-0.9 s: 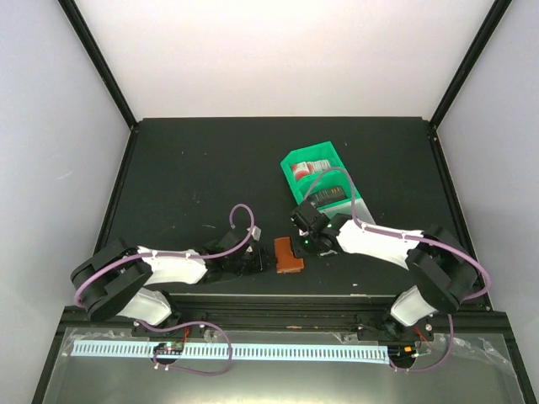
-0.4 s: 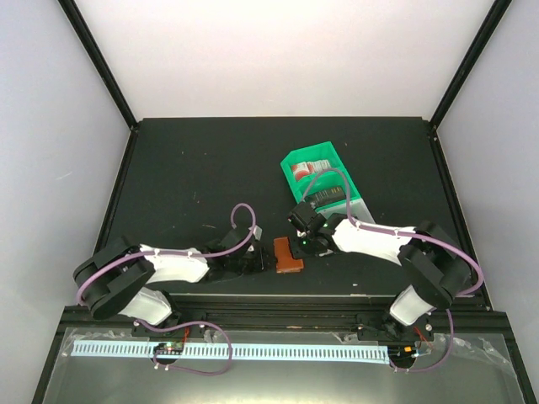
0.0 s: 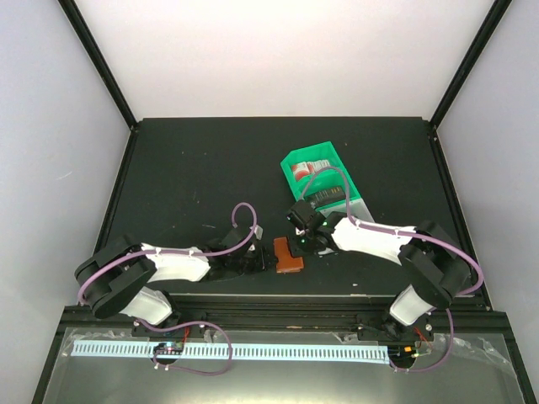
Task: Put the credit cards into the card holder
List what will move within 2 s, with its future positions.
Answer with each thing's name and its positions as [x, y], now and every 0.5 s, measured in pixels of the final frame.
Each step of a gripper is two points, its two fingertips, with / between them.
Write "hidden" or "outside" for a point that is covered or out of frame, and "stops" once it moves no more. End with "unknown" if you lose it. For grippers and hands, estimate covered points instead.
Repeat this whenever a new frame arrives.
left gripper: [278, 261]/[278, 258] [278, 261]/[278, 258] [279, 261]/[279, 258] [263, 252]/[266, 242] [234, 235]/[240, 214]
right gripper: [291, 251]/[293, 256] [290, 252]/[292, 257] [290, 253]/[293, 259] [309, 236]/[312, 247] [347, 206]/[348, 227]

